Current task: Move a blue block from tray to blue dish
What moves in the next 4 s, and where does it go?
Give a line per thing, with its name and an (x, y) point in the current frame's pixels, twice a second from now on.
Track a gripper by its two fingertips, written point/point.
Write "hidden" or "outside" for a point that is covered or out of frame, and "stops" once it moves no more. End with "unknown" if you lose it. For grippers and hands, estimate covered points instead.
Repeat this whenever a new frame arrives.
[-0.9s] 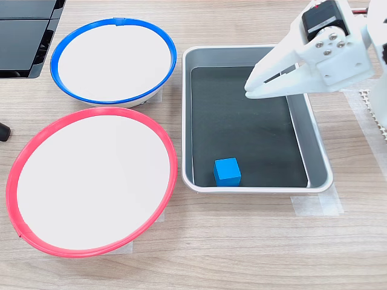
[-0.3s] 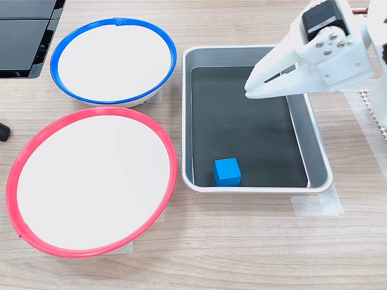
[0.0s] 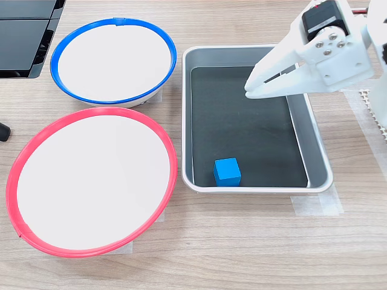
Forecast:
blue block: (227, 172) (227, 172) (227, 172) (236, 171) (244, 169) (202, 73) (113, 67) (106, 72) (113, 72)
white robot gripper: (246, 89)/(247, 95) (259, 94)/(261, 100) (216, 137)/(264, 133) (222, 152)/(261, 146) (227, 166)/(257, 159) (186, 69)/(217, 70) (88, 14)/(136, 32) (160, 39)/(178, 52) (230, 78)/(231, 85)

